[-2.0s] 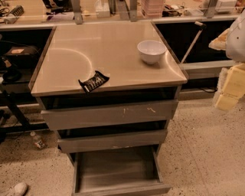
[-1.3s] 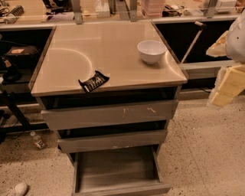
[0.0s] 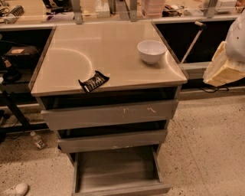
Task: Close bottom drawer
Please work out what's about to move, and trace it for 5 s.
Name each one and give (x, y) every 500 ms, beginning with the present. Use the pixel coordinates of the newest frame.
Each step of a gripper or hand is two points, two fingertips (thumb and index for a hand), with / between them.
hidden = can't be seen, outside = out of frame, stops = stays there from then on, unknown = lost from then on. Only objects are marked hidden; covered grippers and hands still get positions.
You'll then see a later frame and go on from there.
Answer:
robot gripper with yellow fingers: (204, 77)/(206, 83) (197, 107)/(199, 114) (190, 138)/(191, 146) (183, 161)/(183, 170) (182, 165)/(182, 175) (170, 188)/(171, 194) outside outside outside outside outside
human hand: outside outside outside outside outside (1, 155)/(3, 149) outside outside outside (1, 147)/(3, 140) outside

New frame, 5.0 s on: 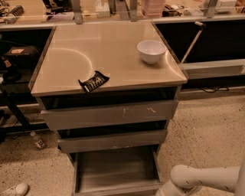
gray wooden drawer: (119, 172) (119, 172) (119, 172) (119, 172) (118, 171) (118, 170) (117, 167) (116, 163) (116, 160) (115, 158) (115, 155)
robot gripper with yellow fingers: outside outside outside outside outside (141, 193)/(142, 194) (139, 188)/(140, 193) (138, 182)/(138, 187) (136, 176)/(137, 180) (136, 172)/(137, 177) (137, 169)/(138, 174)
human hand: outside (0, 156)/(1, 150) (0, 151)/(1, 145) outside outside outside outside outside outside outside (0, 144)/(2, 138)

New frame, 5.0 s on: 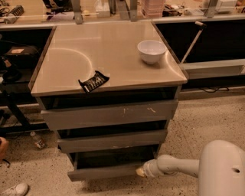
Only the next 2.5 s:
gray wooden drawer: (115, 155) (114, 149) stops
robot gripper with yellow fingers: (137, 169)/(138, 174) (137, 164)/(138, 168) (137, 163)/(138, 168) (135, 161)/(136, 165) (133, 158)/(134, 162) (132, 158)/(134, 163)
human hand: (0, 144)/(2, 138) (3, 151)/(13, 150) outside outside outside outside

